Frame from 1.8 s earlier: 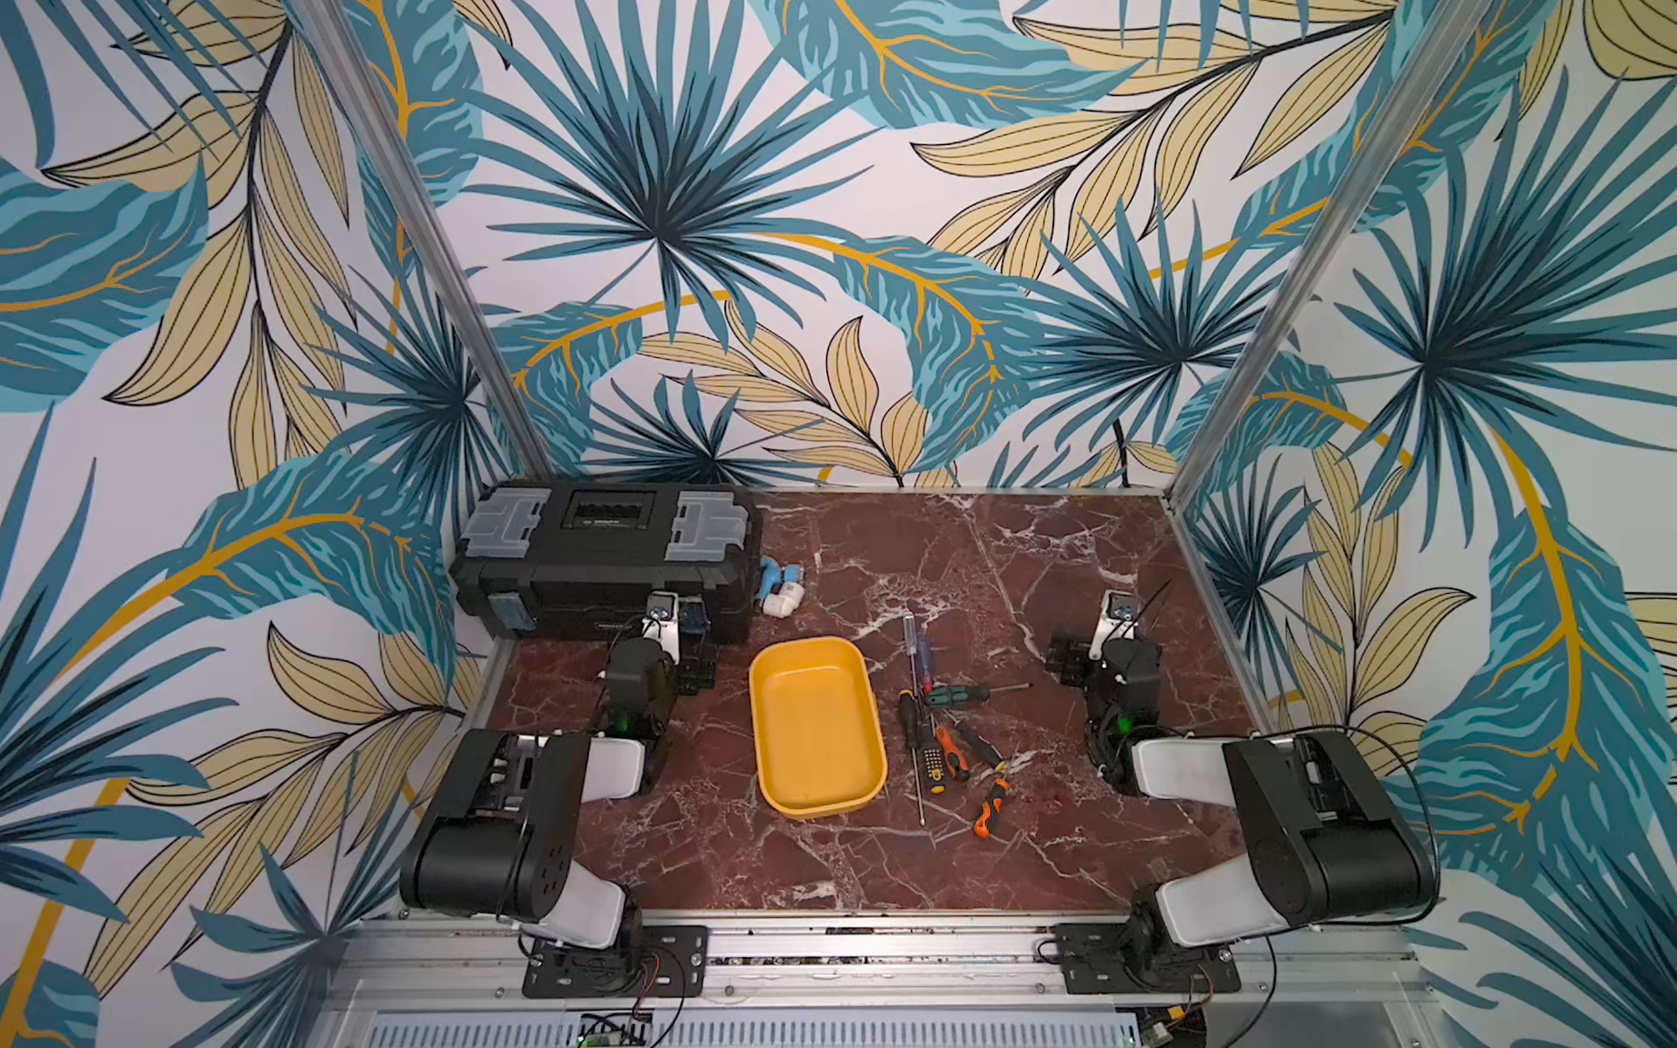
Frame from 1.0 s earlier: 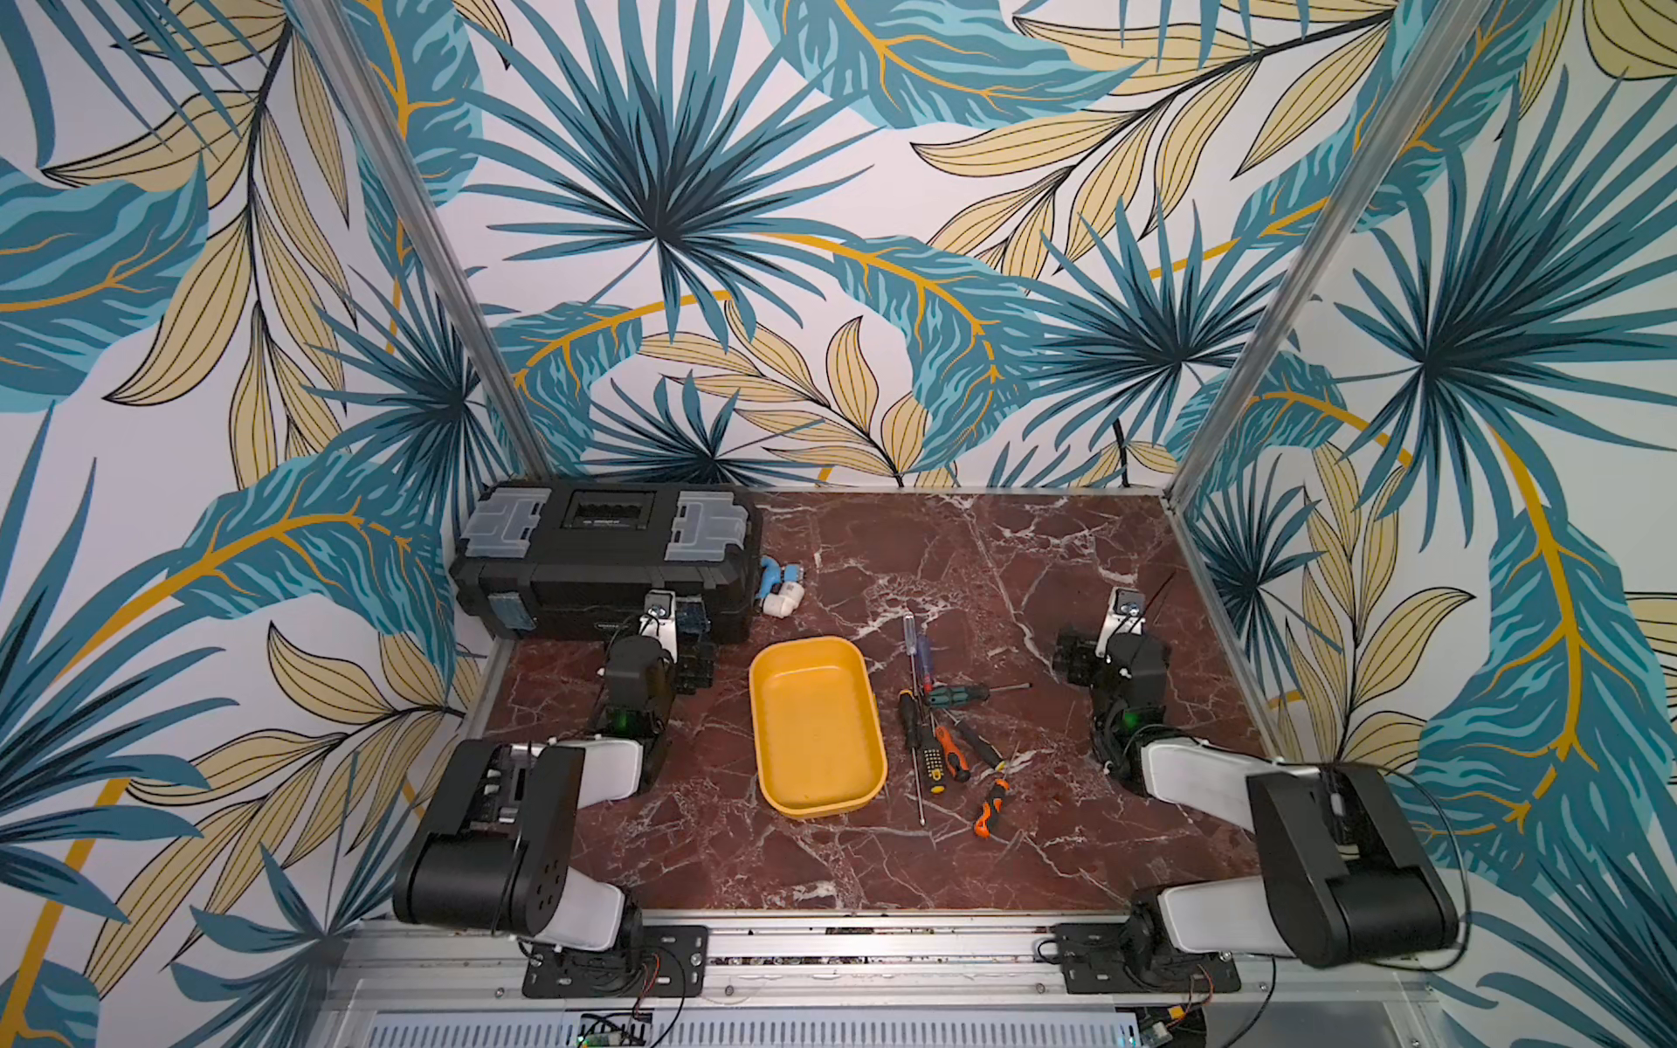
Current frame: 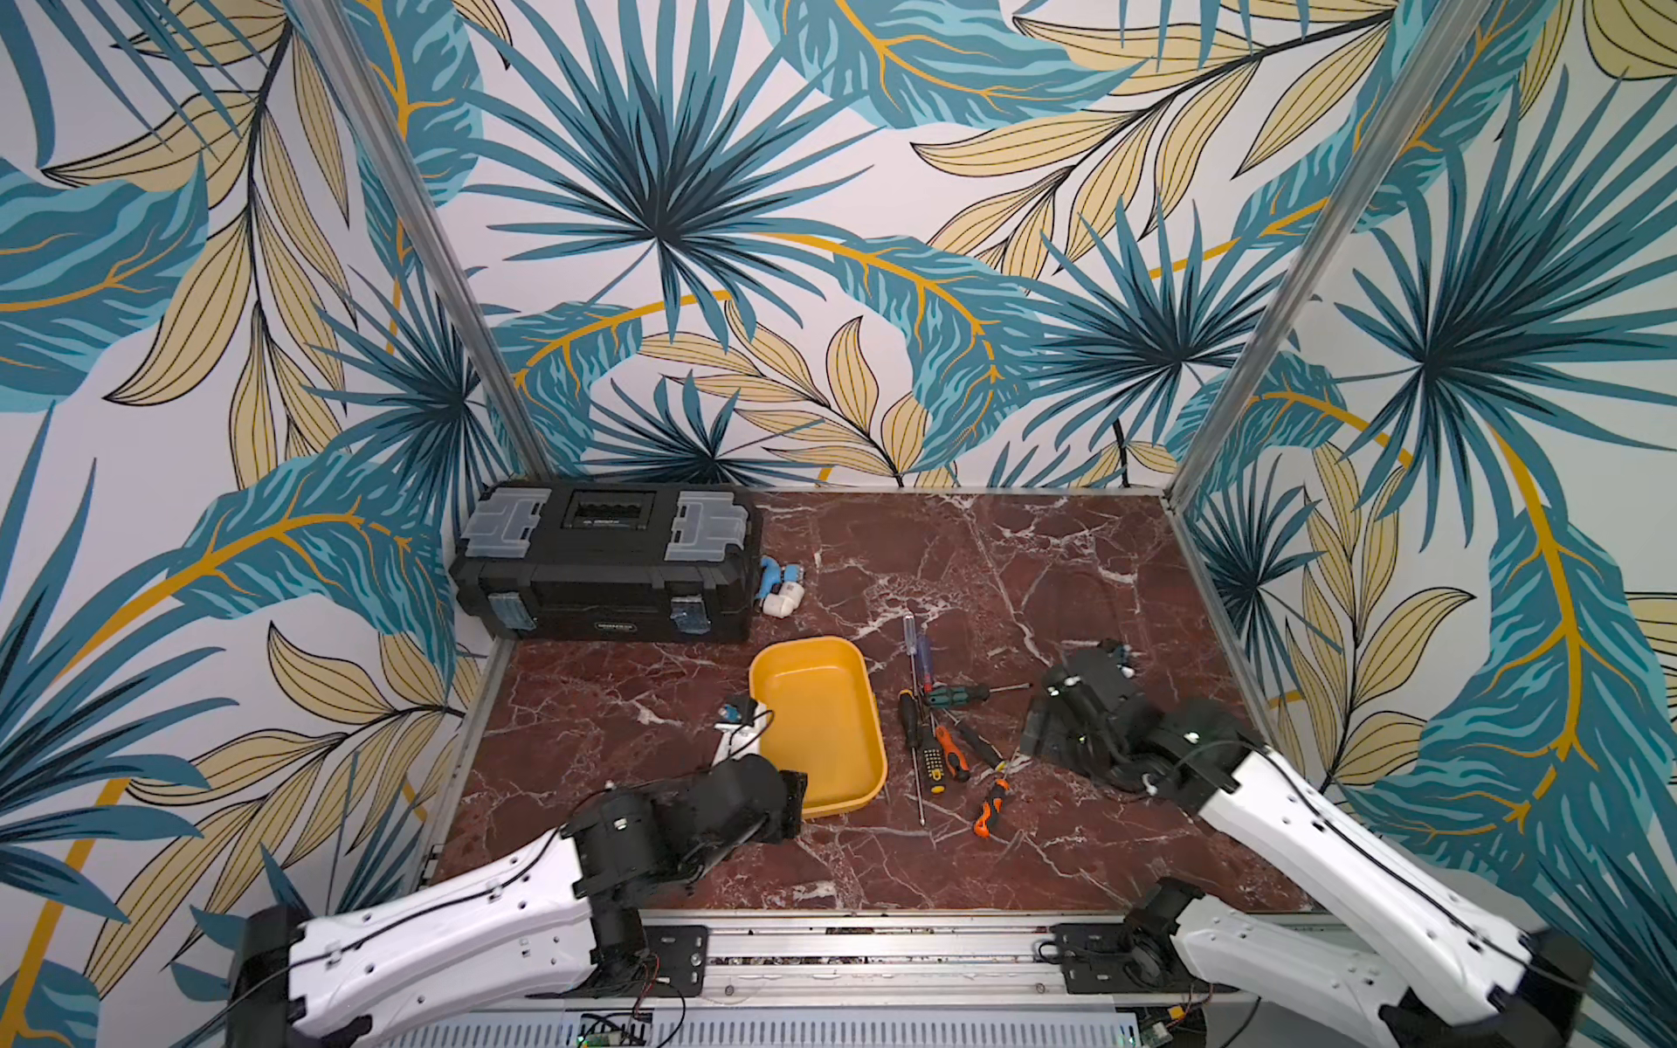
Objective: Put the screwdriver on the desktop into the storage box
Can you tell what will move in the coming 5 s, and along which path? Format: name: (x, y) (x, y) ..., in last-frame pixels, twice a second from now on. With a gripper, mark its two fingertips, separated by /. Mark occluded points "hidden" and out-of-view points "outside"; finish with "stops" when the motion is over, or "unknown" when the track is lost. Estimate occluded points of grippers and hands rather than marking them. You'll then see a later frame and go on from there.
short orange and black screwdriver: (993, 807) hidden hidden hidden hidden (922, 755) (903, 755) (888, 755) (859, 757) (799, 762) (807, 796)
robot's left gripper: (753, 777)/(804, 781) (788, 736)/(844, 740) (788, 716)/(843, 712) (787, 732)/(840, 728) (825, 727)/(875, 726) (887, 684)/(930, 692) (844, 681)/(890, 676) (878, 684)/(893, 680) (852, 685)/(853, 685) (810, 702)/(810, 702) (823, 745)/(824, 745)
robot's right gripper: (1026, 724)/(1092, 749) (999, 809)/(1044, 820) (979, 808)/(1012, 815) (985, 816)/(1005, 822) (1001, 790)/(1017, 794) (908, 768)/(921, 764) (899, 763)/(912, 758) (881, 769)/(894, 762) (878, 758)/(913, 743) (915, 743)/(969, 736) (912, 750)/(960, 745)

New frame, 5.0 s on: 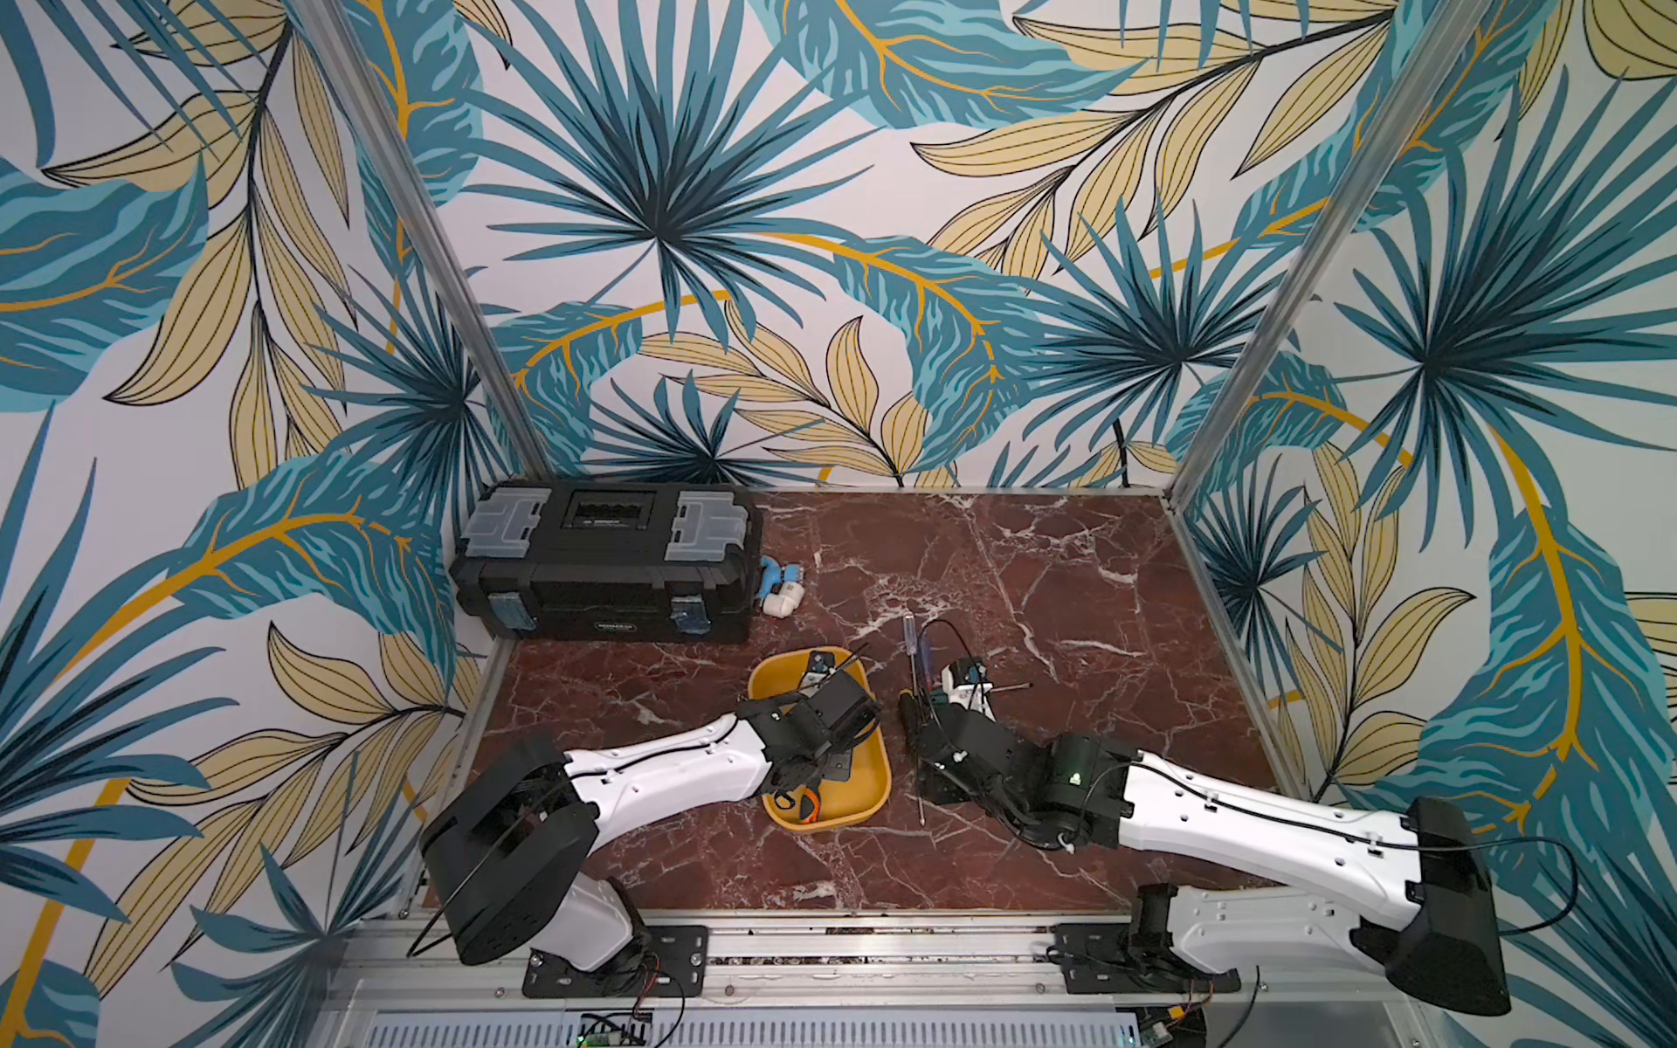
short orange and black screwdriver: (807, 796) (784, 794) (790, 783) (836, 768) (824, 767) (803, 780) (797, 786) (790, 785) (778, 773) stops
robot's left gripper: (824, 745)/(824, 745) (794, 742)/(794, 742) (788, 737)/(788, 737) (852, 720)/(852, 720) (837, 709)/(837, 709) (805, 729)/(805, 729) (804, 732)/(804, 732) (785, 736)/(816, 735) (801, 702)/(836, 702) (765, 706)/(797, 703) (746, 737)/(779, 732)
robot's right gripper: (912, 750)/(960, 745) (914, 756)/(959, 753) (918, 753)/(963, 751) (926, 754)/(971, 752) (915, 776)/(952, 772) (878, 772)/(901, 768) (884, 781)/(888, 781) (869, 780)/(905, 779) (905, 685)/(934, 687) (896, 709)/(917, 708) (877, 720)/(898, 720)

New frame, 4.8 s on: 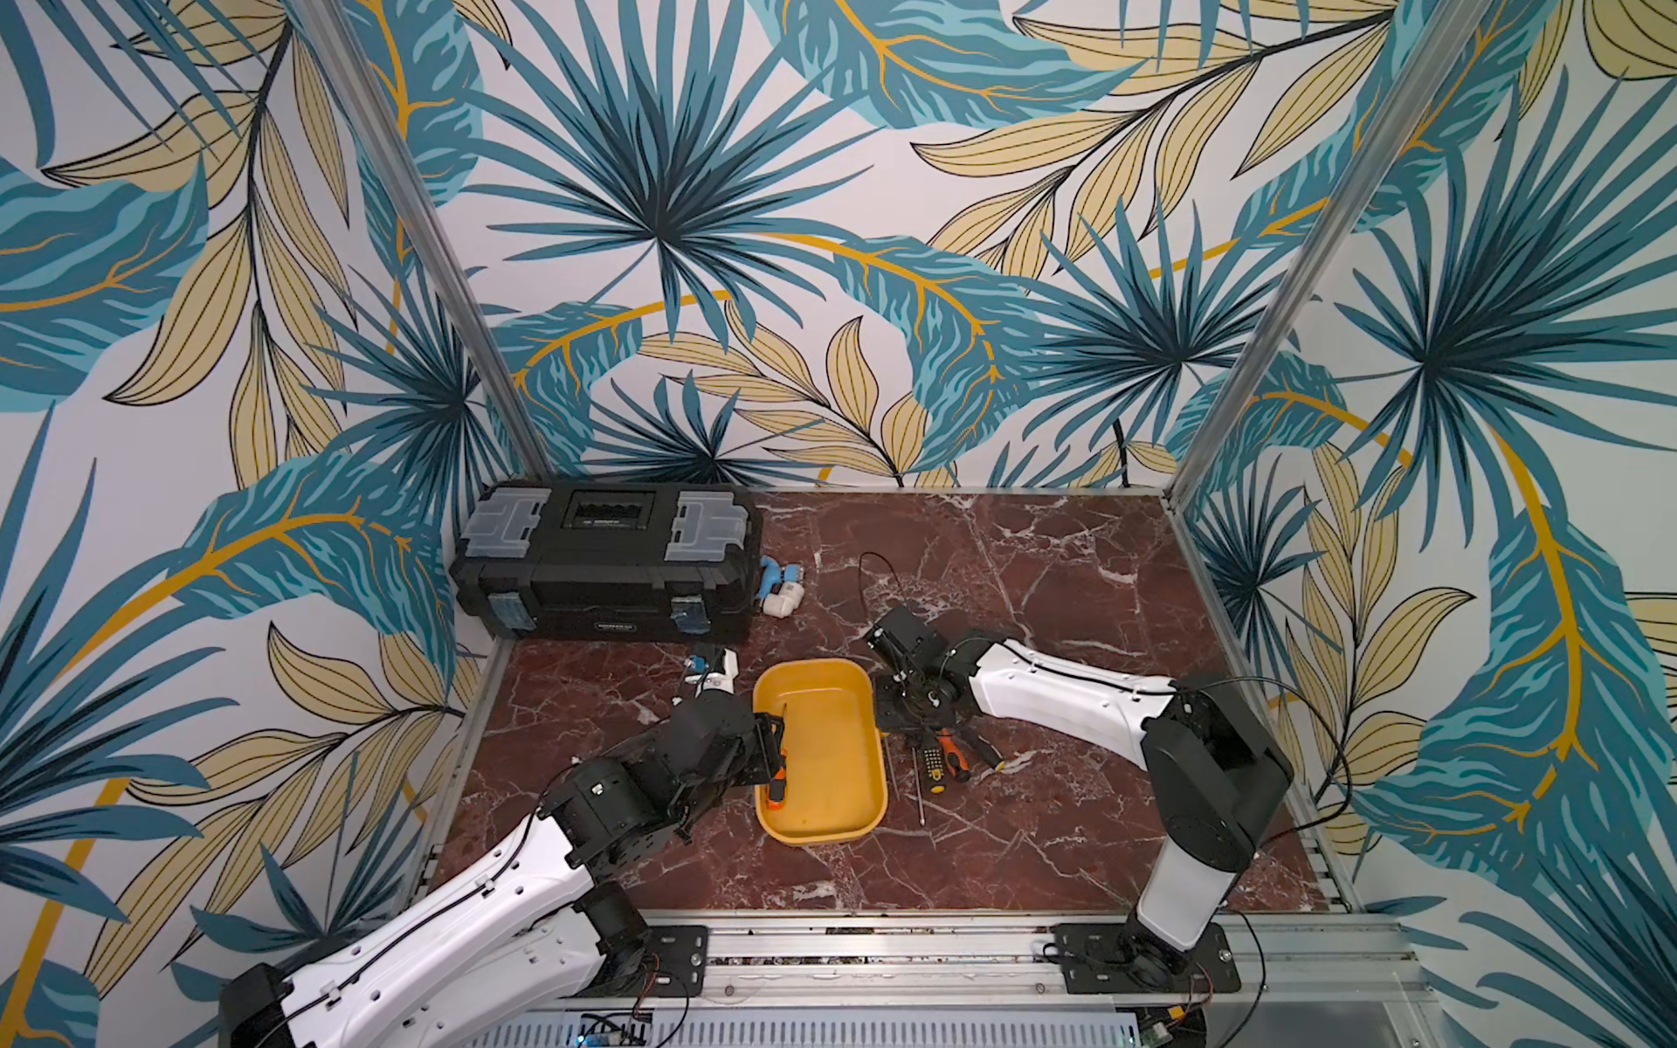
yellow-handled screwdriver: hidden hidden (895, 737) (887, 725) (865, 734) (862, 736) (841, 736) (843, 734) (846, 715) (841, 715) (809, 751)
robot's left gripper: (750, 730)/(782, 726) (744, 742)/(777, 737) (753, 740)/(786, 736) (803, 689)/(838, 685) (850, 678)/(877, 675) (859, 679)/(864, 678) (824, 667)/(828, 665) (820, 669)/(828, 665) (827, 713)/(853, 705) (859, 719)/(862, 718) (815, 744)/(817, 744)
robot's right gripper: (881, 715)/(903, 715) (877, 728)/(898, 727) (893, 725)/(900, 725) (898, 706)/(904, 705) (857, 733)/(862, 731) (854, 731)/(858, 729) (852, 766)/(868, 761) (848, 771)/(848, 771) (861, 753)/(861, 752) (857, 754)/(858, 754) (908, 728)/(948, 725)

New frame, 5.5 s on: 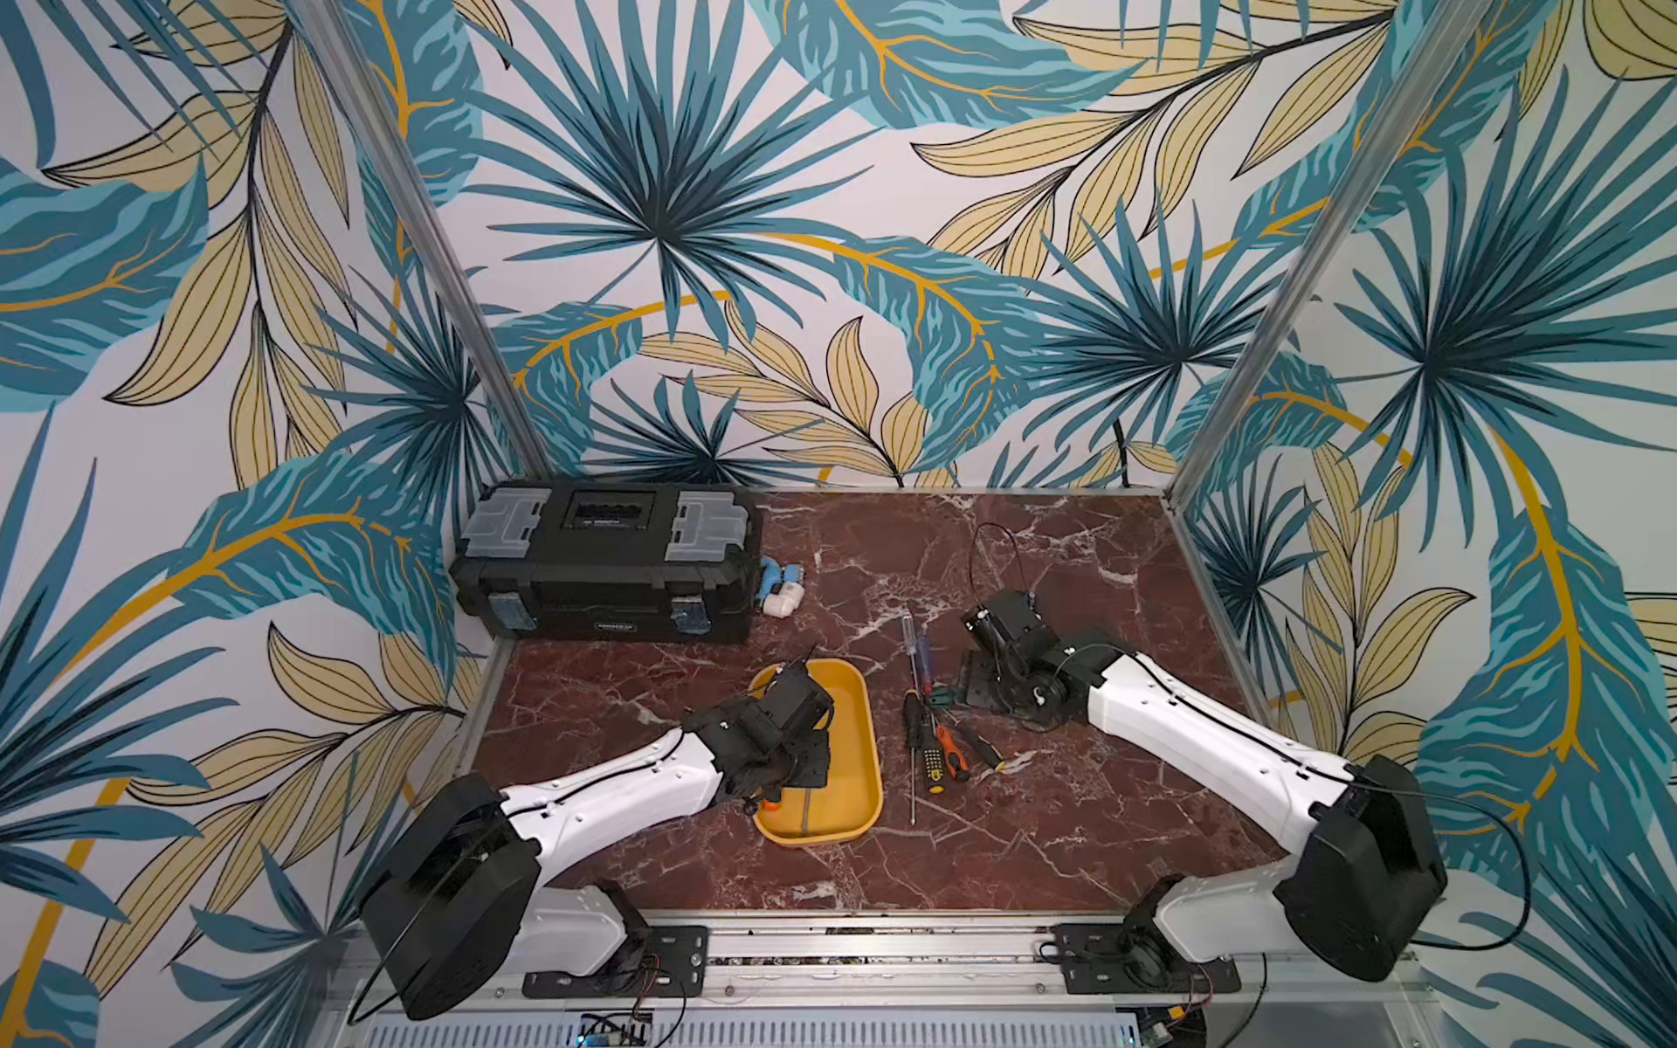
green-handled screwdriver: (972, 694) (972, 694) (972, 694) (965, 692) (918, 719) (884, 730) (869, 737) (853, 720) (868, 716) (857, 705) (846, 694)
robot's left gripper: (802, 760)/(829, 760) (800, 729)/(833, 729) (802, 722)/(834, 722) (807, 727)/(839, 726) (834, 703)/(866, 700) (858, 687)/(885, 685) (869, 688)/(869, 688) (857, 675)/(857, 675) (878, 676)/(878, 676) (842, 692)/(868, 684) (844, 713)/(874, 709)
robot's right gripper: (963, 683)/(1010, 695) (960, 674)/(1000, 694) (951, 681)/(980, 700) (961, 683)/(972, 691) (905, 700)/(917, 699) (862, 734)/(872, 729) (854, 746)/(864, 740) (854, 780)/(880, 765) (866, 777)/(880, 770) (873, 765)/(883, 763) (855, 750)/(867, 746)

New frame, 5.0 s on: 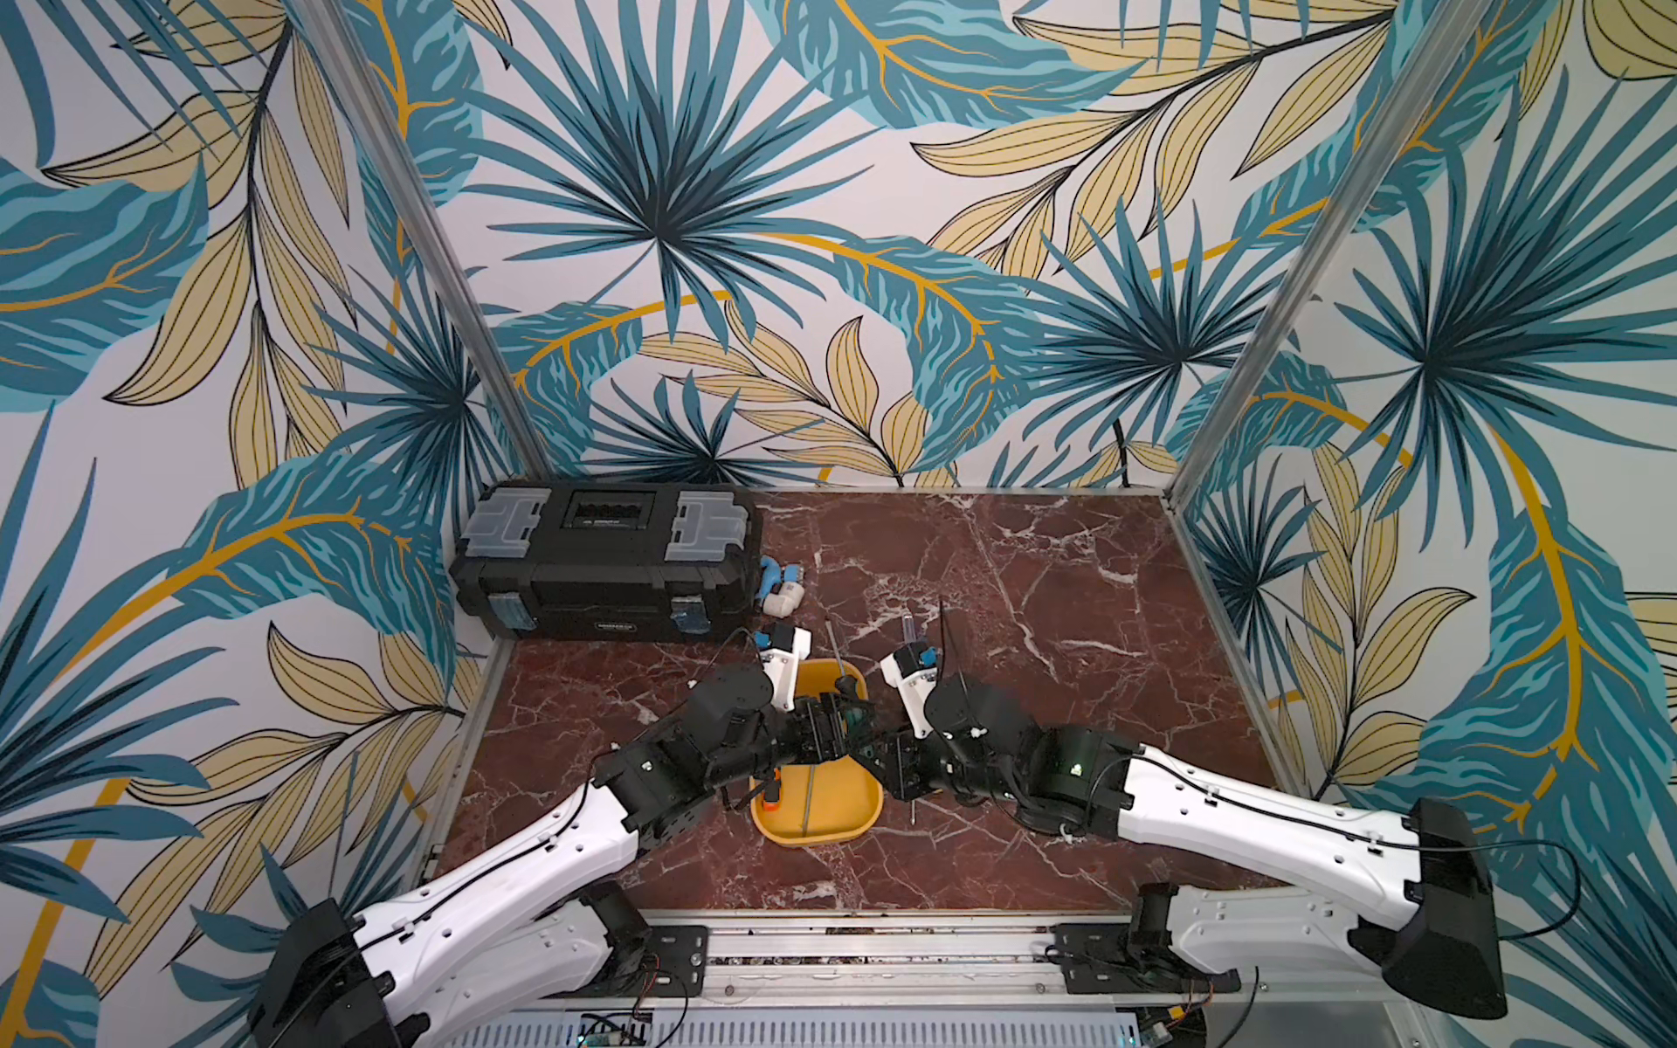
green-handled screwdriver: (846, 694) (831, 715) (825, 751) (855, 760) stops
clear-handled screwdriver: (912, 658) (912, 658) (912, 658) (912, 658) (912, 658) hidden hidden hidden hidden hidden (900, 698)
robot's left gripper: (844, 713)/(874, 709) (855, 711)/(867, 709) (827, 755)/(841, 753) (840, 757)/(868, 754) (820, 729)/(851, 727) (784, 724)/(816, 722) (784, 726)/(815, 723) (785, 727)/(816, 724) (792, 725)/(823, 723) (837, 707)/(866, 702) (885, 706)/(911, 702)
robot's right gripper: (855, 750)/(867, 746) (845, 761)/(862, 755) (893, 757)/(931, 747) (938, 737)/(980, 737) (918, 650)/(937, 651) (906, 661)/(919, 662) (909, 675)/(920, 675) (912, 661)/(915, 661) (917, 651)/(917, 651) (907, 731)/(908, 731) (903, 731)/(903, 731)

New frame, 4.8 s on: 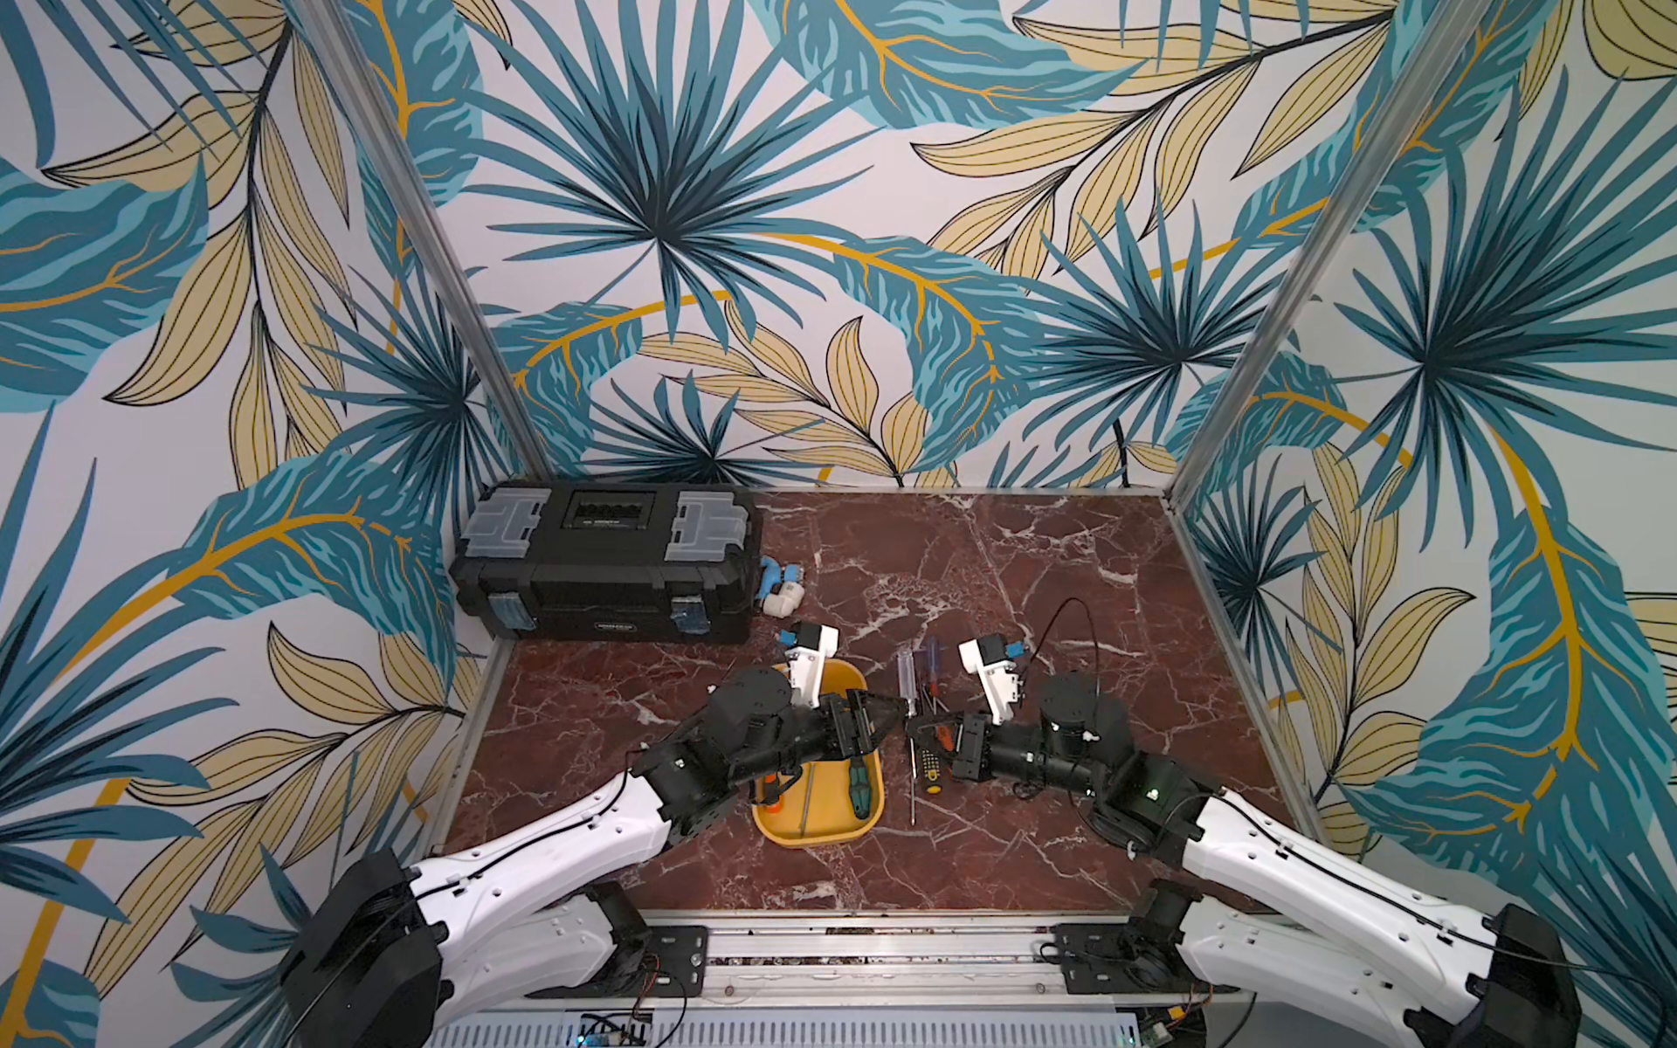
clear-handled screwdriver: (909, 692) (881, 711) (857, 702) (854, 702) (854, 702) (867, 697) (854, 710) (850, 712) (809, 759) (795, 779) (792, 779)
robot's left gripper: (880, 711)/(906, 706) (888, 702)/(902, 700) (867, 684)/(872, 681) (870, 685)/(873, 684) (867, 687)/(870, 686) (838, 705)/(866, 700) (846, 729)/(877, 728) (865, 726)/(871, 725) (812, 747)/(820, 746) (804, 765)/(811, 765) (792, 742)/(826, 739)
robot's right gripper: (907, 728)/(907, 728) (880, 751)/(880, 751) (864, 749)/(881, 747) (862, 762)/(866, 762) (855, 763)/(857, 763) (867, 753)/(868, 753) (862, 766)/(862, 766) (858, 768)/(859, 768) (901, 754)/(936, 751) (929, 735)/(954, 736) (913, 717)/(936, 718)

